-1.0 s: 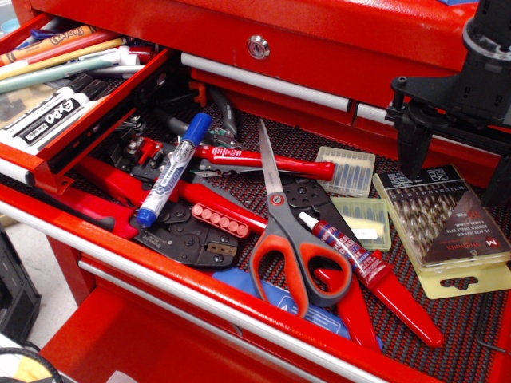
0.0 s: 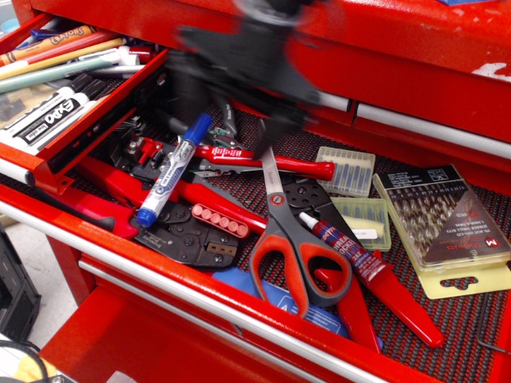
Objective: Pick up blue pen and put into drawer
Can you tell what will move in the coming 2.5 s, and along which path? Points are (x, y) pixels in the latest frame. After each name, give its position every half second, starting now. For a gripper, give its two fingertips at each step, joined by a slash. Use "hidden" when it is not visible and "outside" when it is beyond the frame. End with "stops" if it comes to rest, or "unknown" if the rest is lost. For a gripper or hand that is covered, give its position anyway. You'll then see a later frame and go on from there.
blue and white marker pen: (175, 169) (175, 169) (175, 169) (176, 167) (149, 122) (74, 28)
black robot gripper: (186, 126)/(257, 157) (155, 143)/(212, 164) (146, 169)/(196, 186) (153, 186)/(182, 195) (132, 132)/(149, 139) (67, 35)/(79, 43)

